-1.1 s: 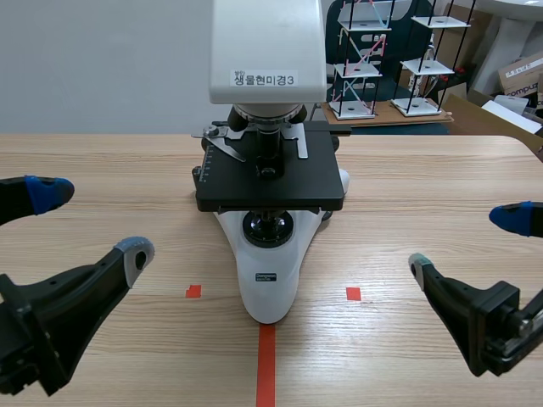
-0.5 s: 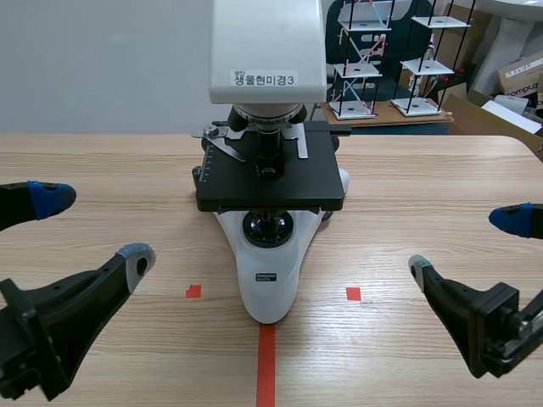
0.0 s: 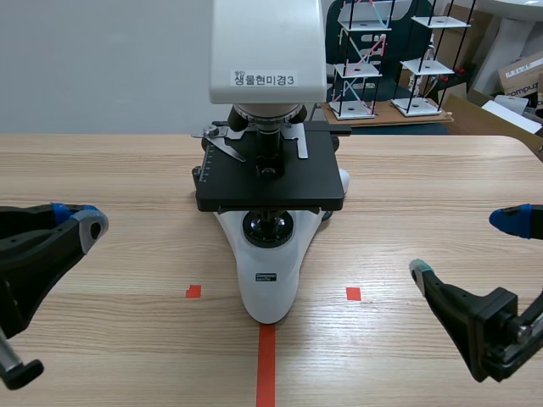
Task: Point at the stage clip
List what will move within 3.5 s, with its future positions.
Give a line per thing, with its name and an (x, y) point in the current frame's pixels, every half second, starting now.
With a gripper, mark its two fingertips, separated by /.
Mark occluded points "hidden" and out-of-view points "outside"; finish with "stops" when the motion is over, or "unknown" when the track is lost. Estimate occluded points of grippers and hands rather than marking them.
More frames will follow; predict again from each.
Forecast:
robot's left gripper: (93, 223)/(93, 223) (76, 149)/(76, 149) (119, 113)/(119, 113) (170, 124)/(170, 124) (173, 130)/(173, 130) stops

